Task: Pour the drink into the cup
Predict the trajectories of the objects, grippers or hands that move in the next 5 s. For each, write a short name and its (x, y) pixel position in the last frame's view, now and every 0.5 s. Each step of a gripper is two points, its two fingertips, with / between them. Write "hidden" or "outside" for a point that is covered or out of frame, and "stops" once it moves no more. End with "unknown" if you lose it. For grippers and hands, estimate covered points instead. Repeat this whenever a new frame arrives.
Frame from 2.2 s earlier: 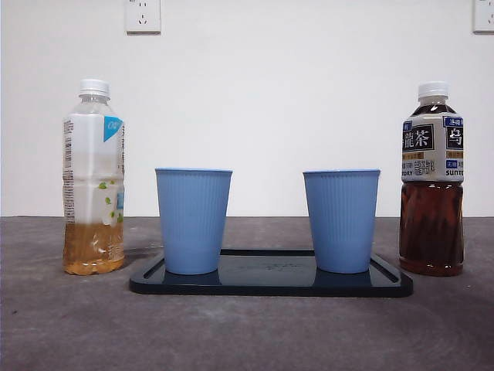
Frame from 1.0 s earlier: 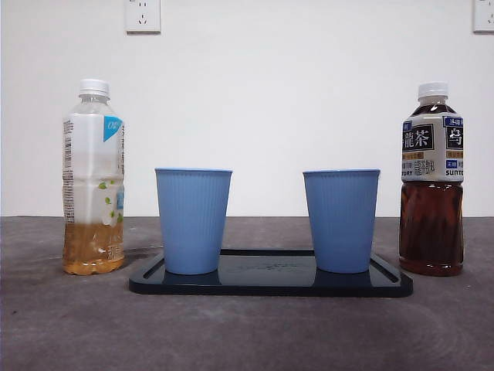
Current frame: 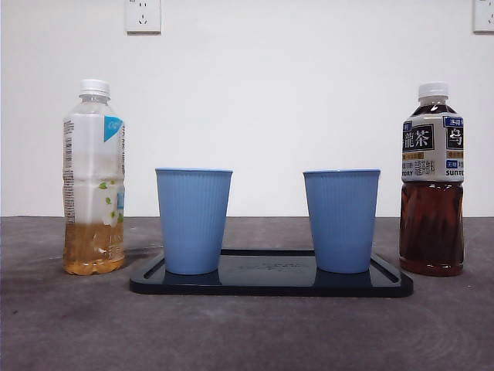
dark oolong tea bottle: (432, 182) (432, 182) (432, 182) (432, 182) (434, 182) (441, 172) (450, 139) (455, 115) (460, 115) (452, 120) (447, 119)
right gripper: outside outside (432, 140)/(486, 162) (408, 176)/(467, 191) (405, 186)/(455, 198) (413, 178)/(455, 186) (431, 151)/(468, 148) (458, 135)/(482, 118) (482, 138)/(492, 115) (478, 141)/(492, 117) (469, 141)/(487, 119)

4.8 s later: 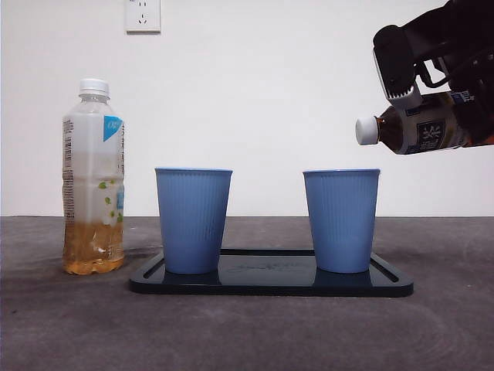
dark oolong tea bottle: (450, 120) (443, 117) (444, 95) (436, 142) (422, 181) (433, 183) stops
left gripper: outside outside outside (26, 20)/(0, 54) (25, 21)/(0, 56) (20, 27)/(0, 62) (2, 42)/(0, 77) (79, 83)/(19, 118) (120, 185)/(57, 198) (127, 209)/(64, 215) (121, 200)/(74, 203)
right gripper: (475, 141)/(492, 117) (458, 140)/(480, 122) (422, 105)/(459, 95) (411, 150)/(452, 152) (397, 187)/(438, 189) (396, 196)/(453, 198) (411, 195)/(471, 199) (433, 142)/(492, 174) (490, 55)/(492, 89) outside outside

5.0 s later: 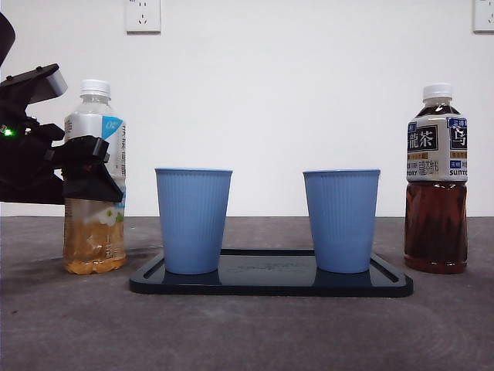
white-labelled yellow tea bottle: (95, 182) (71, 177) (55, 112) (56, 88) (59, 90) (69, 106) (70, 109) (78, 85) (80, 53) (94, 105) (100, 160)
left gripper: (121, 199)/(74, 202) (89, 197)/(47, 188) (56, 136)/(22, 119) (45, 111)/(17, 94) (44, 111)/(19, 92) (54, 126)/(27, 104) (56, 129)/(29, 108) (74, 106)/(41, 91) (100, 74)/(56, 68) (117, 129)/(74, 132) (120, 180)/(79, 182)
right gripper: outside outside outside (482, 51)/(492, 88) (475, 47)/(492, 84) (472, 43)/(492, 81) stops

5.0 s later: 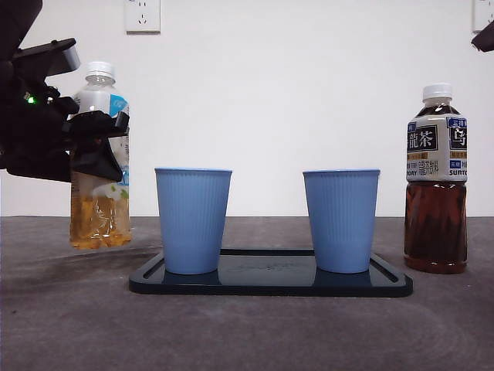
white-labelled yellow tea bottle: (100, 159) (97, 179) (93, 181) stops
left gripper: (120, 179)/(79, 182) (117, 198)/(76, 200) (122, 203)/(69, 205) (121, 211)/(60, 213) (104, 191)/(37, 194) (78, 143)/(8, 171) (23, 93)/(0, 124) (20, 90)/(0, 121) outside outside outside
right gripper: (472, 43)/(492, 81) (476, 51)/(492, 88) (476, 51)/(492, 88) (476, 51)/(492, 88) (478, 56)/(492, 92) (443, 36)/(486, 77) (436, 117)/(492, 148) stops

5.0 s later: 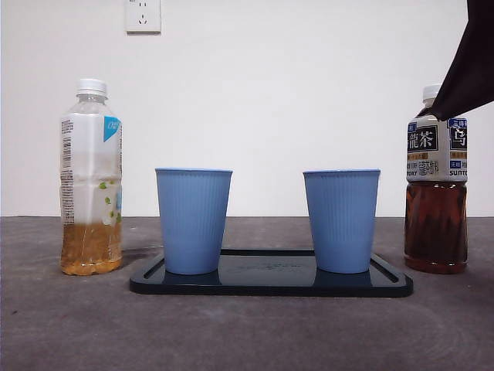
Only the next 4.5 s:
right gripper: (435, 115)/(492, 147) (449, 80)/(492, 114) outside outside outside outside outside outside outside outside

